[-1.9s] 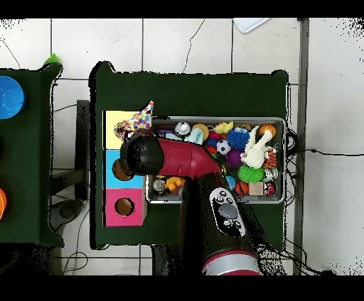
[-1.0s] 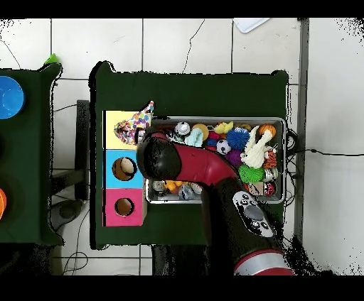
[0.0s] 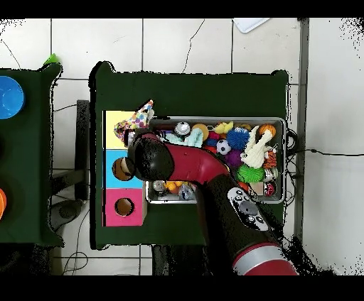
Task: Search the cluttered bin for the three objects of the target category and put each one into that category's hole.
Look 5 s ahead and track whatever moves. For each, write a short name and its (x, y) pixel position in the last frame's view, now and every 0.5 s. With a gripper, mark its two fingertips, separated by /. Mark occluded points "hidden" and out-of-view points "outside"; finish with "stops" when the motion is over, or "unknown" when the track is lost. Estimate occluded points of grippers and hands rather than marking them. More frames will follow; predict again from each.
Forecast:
colorful polka-dot cloth: (135, 123) (134, 125) (131, 127) (126, 128) (124, 127) (123, 125) (126, 118) (134, 119) (134, 120) (132, 119) (130, 117)
gripper: (140, 128)/(140, 128) (137, 131)/(137, 131) (133, 134)/(133, 134) (122, 135)/(122, 135) (116, 133)/(116, 133) (115, 124)/(115, 124) (118, 113)/(118, 113) (136, 101)/(136, 101) (146, 101)/(146, 101) (152, 111)/(152, 111) (152, 141)/(152, 141)

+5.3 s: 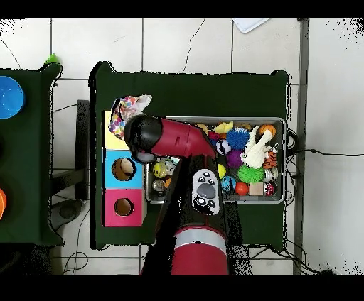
gripper: (149, 149)/(149, 149) (148, 148)/(148, 148) (138, 141)/(138, 141) (131, 128)/(131, 128) (129, 115)/(129, 115) (127, 97)/(127, 97) (129, 92)/(129, 92) (131, 95)/(131, 95) (132, 95)/(132, 95) (128, 99)/(128, 99) (125, 105)/(125, 105)

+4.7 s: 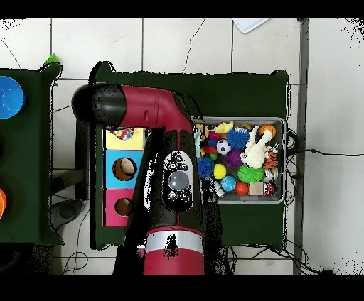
colorful polka-dot cloth: (128, 115) (128, 116) (128, 117) (128, 118) (127, 119) (126, 120) (125, 121) (124, 122) (123, 122) stops
gripper: (126, 101)/(126, 101) (126, 107)/(126, 107) (129, 110)/(129, 110) (133, 114)/(133, 114) (131, 131)/(131, 131) (125, 138)/(125, 138) (123, 139)/(123, 139) (116, 151)/(116, 151) (108, 146)/(108, 146) (110, 126)/(110, 126) (116, 101)/(116, 101)

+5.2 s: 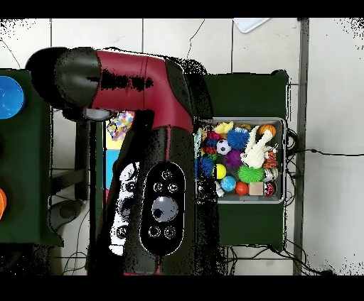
gripper: (117, 96)/(117, 96) (118, 92)/(118, 92) (121, 80)/(121, 80) (128, 79)/(128, 79) (140, 80)/(140, 80) (144, 83)/(144, 83) (144, 87)/(144, 87) (140, 94)/(140, 94) (139, 95)/(139, 95) (137, 95)/(137, 95) (137, 99)/(137, 99)

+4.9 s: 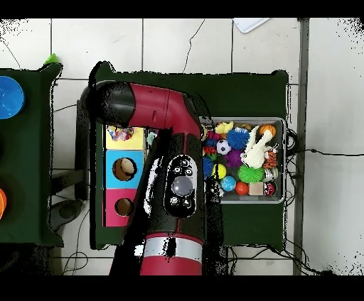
colorful polka-dot cloth: (122, 125) (122, 125) (122, 125) (122, 125) (122, 125) (122, 125) (121, 126) (120, 129) (119, 130) (124, 122) (127, 119)
gripper: (137, 98)/(137, 98) (137, 100)/(137, 100) (134, 103)/(134, 103) (128, 106)/(128, 106) (124, 108)/(124, 108) (129, 113)/(129, 113) (133, 119)/(133, 119) (129, 128)/(129, 128) (122, 133)/(122, 133) (117, 117)/(117, 117) (122, 108)/(122, 108)

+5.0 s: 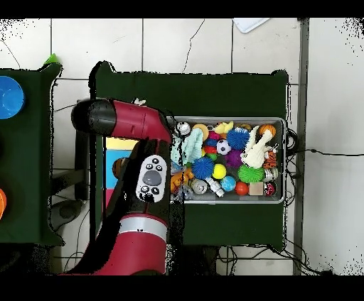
colorful polka-dot cloth: (127, 119) (122, 125) (121, 126) (119, 128) (119, 137) (119, 138) (119, 138) (120, 136) (121, 134) (121, 134) (124, 136)
gripper: (123, 108)/(123, 108) (123, 108)/(123, 108) (123, 109)/(123, 109) (123, 111)/(123, 111) (126, 126)/(126, 126) (125, 128)/(125, 128) (121, 129)/(121, 129) (123, 132)/(123, 132) stops

